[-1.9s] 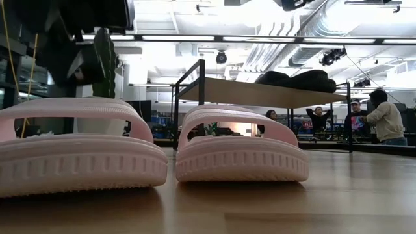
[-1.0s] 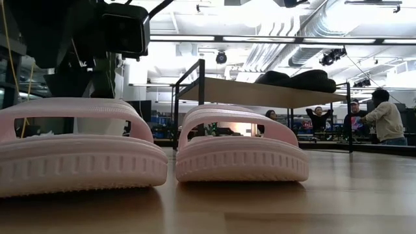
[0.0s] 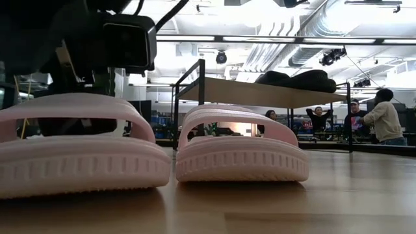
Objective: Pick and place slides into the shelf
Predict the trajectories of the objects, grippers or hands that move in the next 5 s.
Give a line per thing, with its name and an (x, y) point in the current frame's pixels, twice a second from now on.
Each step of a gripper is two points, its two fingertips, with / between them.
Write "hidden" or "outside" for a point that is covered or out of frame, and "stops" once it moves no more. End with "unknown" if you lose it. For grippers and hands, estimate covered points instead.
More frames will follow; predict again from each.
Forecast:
pink slide sandal: (78, 148) (84, 146) (84, 139) (82, 136) (86, 107) (109, 48) (148, 10) (176, 0) (193, 0) stops
robot's left gripper: (61, 114)/(36, 58) (68, 109)/(45, 53) (58, 89)/(53, 76) (57, 84)/(56, 81) (46, 75)/(45, 72) (69, 3)/(69, 2) outside outside outside outside outside

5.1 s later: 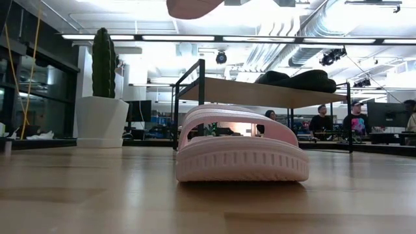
pink slide sandal: (195, 0) (190, 0) (181, 0) (185, 0) (185, 0) (185, 0) (187, 0) (199, 0) (219, 3) (230, 11) (241, 22)

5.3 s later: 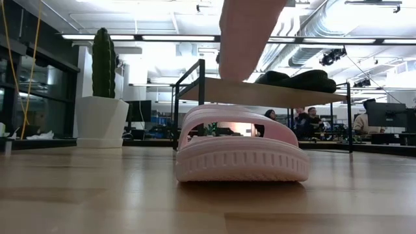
pink slide sandal: (248, 29) (248, 36) (248, 43) (247, 47) (250, 54) (255, 57) (259, 59) (263, 62) (261, 70) stops
robot's right gripper: outside outside (263, 10)/(262, 10) (262, 17)/(262, 17) (268, 27)/(267, 27) (272, 33)/(272, 34) (280, 37)/(279, 38) (284, 44)/(284, 44) (280, 62)/(279, 62) (286, 65)/(282, 67) (287, 64)/(279, 68)

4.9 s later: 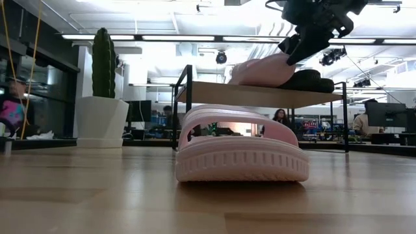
robot's left gripper: outside outside outside outside outside outside (190, 4)/outside (194, 35)/(185, 3) (194, 76)/(191, 51) (200, 95)/(195, 65) (208, 108)/(205, 77)
robot's right gripper: (287, 64)/(280, 68) (291, 66)/(280, 72) (292, 58)/(280, 66) (293, 33)/(279, 44) outside/(278, 10) outside outside outside outside stops

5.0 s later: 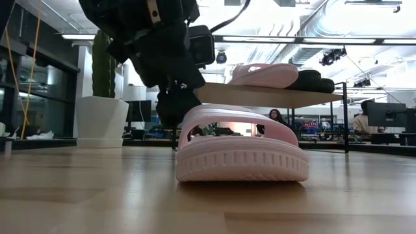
pink slide sandal: (240, 147) (243, 147) (244, 147) (244, 147) (243, 146) (242, 146) (263, 114) (299, 63) (299, 31) (283, 8) (252, 1)
robot's left gripper: (208, 108)/(205, 77) (207, 102)/(202, 67) (209, 113)/(205, 80) (216, 125)/(212, 90) (220, 110)/(218, 95) (220, 104)/(219, 101) (227, 87)/(227, 86) (261, 35)/(260, 33) outside outside outside

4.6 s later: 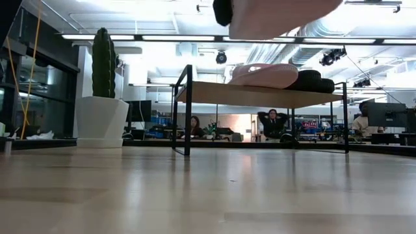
pink slide sandal: (280, 3) (246, 0) hidden hidden hidden hidden hidden hidden hidden (236, 1) (230, 5)

